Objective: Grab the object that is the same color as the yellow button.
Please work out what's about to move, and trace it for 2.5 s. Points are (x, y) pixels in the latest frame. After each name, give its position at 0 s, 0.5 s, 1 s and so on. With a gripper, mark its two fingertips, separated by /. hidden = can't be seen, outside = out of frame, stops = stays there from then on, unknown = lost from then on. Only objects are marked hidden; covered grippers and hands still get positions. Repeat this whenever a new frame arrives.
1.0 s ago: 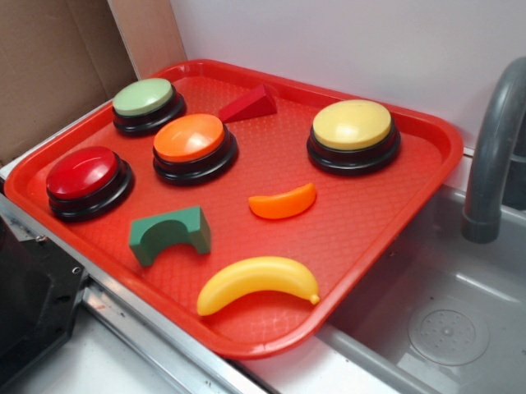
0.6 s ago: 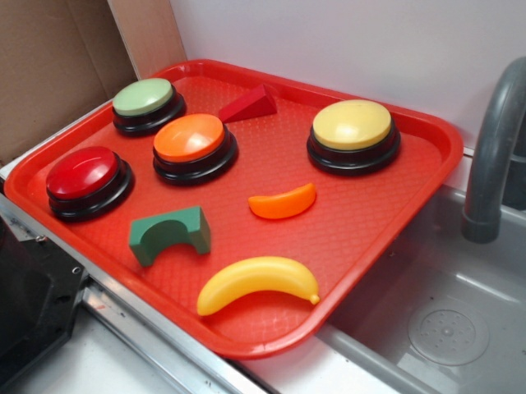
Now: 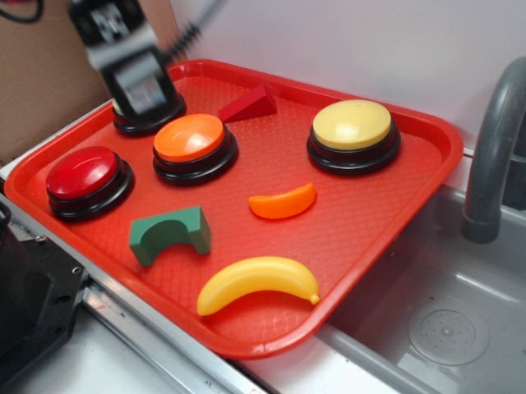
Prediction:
yellow toy banana: (257, 280) (257, 280) (257, 280) (257, 280) (257, 280) (223, 242)
robot's right gripper: (142, 68)/(157, 105) (219, 182)/(236, 240) (239, 235)/(251, 298) (241, 264)/(254, 326) (264, 298)/(272, 347) (224, 214)/(235, 250)

